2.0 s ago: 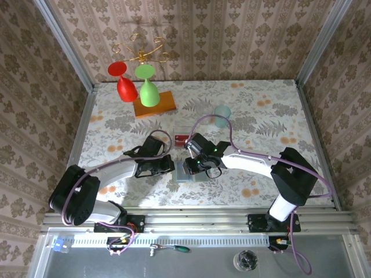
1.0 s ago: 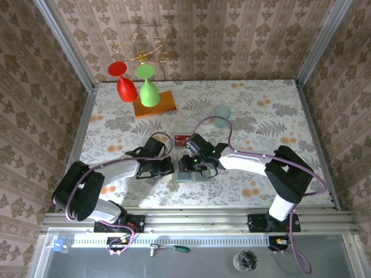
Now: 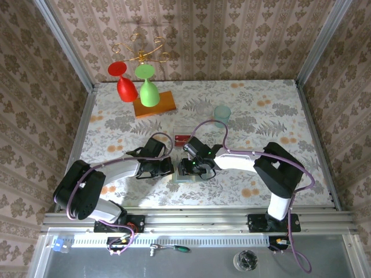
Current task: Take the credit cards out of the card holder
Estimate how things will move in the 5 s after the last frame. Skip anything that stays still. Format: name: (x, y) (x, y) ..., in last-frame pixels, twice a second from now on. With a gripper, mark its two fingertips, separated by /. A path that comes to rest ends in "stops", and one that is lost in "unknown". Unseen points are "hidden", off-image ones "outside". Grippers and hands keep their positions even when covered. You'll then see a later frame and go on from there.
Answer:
robot's left gripper: (172, 172)/(173, 171) (172, 172)/(173, 172) (172, 171)/(172, 171) (174, 168)/(176, 167) (176, 170)/(180, 169) (178, 170)/(181, 169) (178, 170)/(182, 168) (180, 169)/(183, 168) (183, 166)/(186, 165) (188, 166)/(192, 165) (197, 165)/(203, 163)
robot's right gripper: (180, 172)/(187, 172) (183, 173)/(190, 173) (185, 173)/(191, 173) (185, 173)/(190, 173) (186, 173)/(190, 174) (186, 173)/(190, 173) (188, 173)/(191, 174) (188, 174)/(191, 174) (190, 170)/(194, 171) (199, 165)/(204, 165) (211, 166)/(217, 168)

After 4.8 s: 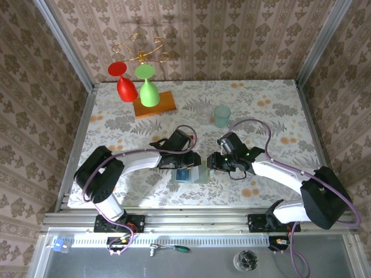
robot's left gripper: (194, 165)/(200, 163) (197, 165)/(203, 163) (192, 162)/(198, 160) (181, 163)/(187, 160) (178, 164)/(184, 162) (177, 165)/(183, 163) (176, 167)/(182, 164) (175, 168)/(180, 166) (177, 168)/(179, 167) (179, 169)/(179, 169) (178, 170)/(179, 170)
robot's right gripper: (208, 164)/(214, 165) (208, 168)/(214, 169) (209, 172)/(213, 173) (208, 167)/(210, 167) (211, 167)/(212, 167) (213, 167)/(215, 168) (215, 169)/(219, 170) (205, 159)/(209, 160) (192, 167)/(197, 168) (189, 168)/(193, 168) (188, 169)/(191, 170)

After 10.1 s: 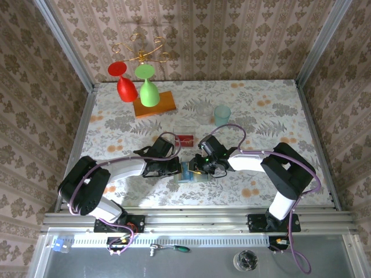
blue credit card: (188, 171) (189, 170) (190, 170) (192, 169) (195, 165) (195, 156) (192, 149) (189, 137) (186, 126) (185, 127) (185, 131)
robot's left gripper: (180, 171)/(181, 171) (180, 171)/(180, 171) (180, 171)/(180, 171) (179, 171)/(179, 170) (179, 167)/(180, 167) (174, 160)/(174, 160) (168, 161)/(168, 161) (167, 162)/(167, 161) (166, 161)/(166, 161) stops
robot's right gripper: (189, 169)/(193, 170) (191, 168)/(192, 169) (193, 168)/(195, 169) (196, 166)/(197, 166) (198, 163)/(198, 163) (196, 152)/(197, 152) (193, 146)/(193, 146) (189, 135)/(189, 134) (187, 120)/(187, 119) (185, 126)/(185, 125) (185, 130)/(185, 129)

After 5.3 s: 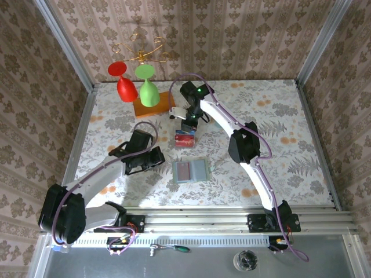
robot's left gripper: (163, 160)/(163, 160) (163, 162)/(163, 162) (162, 163)/(162, 163) (162, 163)/(162, 163) (162, 164)/(162, 164) (162, 163)/(163, 163) (163, 162)/(164, 162) (168, 165)/(168, 165) (172, 172)/(173, 172) stops
robot's right gripper: (184, 131)/(184, 131) (184, 131)/(185, 128) (184, 121)/(185, 118) (185, 126)/(186, 121) (184, 126)/(185, 121) (183, 125)/(184, 120) (181, 141)/(184, 137) (187, 158)/(191, 154) (188, 168)/(191, 166) (185, 170)/(189, 169) (184, 169)/(188, 169)

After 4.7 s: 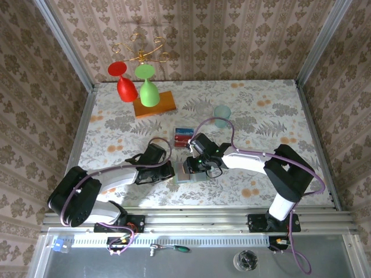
robot's left gripper: (173, 174)/(173, 174) (173, 173)/(173, 173) (173, 173)/(173, 173) (173, 173)/(173, 173) (173, 173)/(173, 173) (175, 167)/(177, 166) (176, 170)/(181, 168) stops

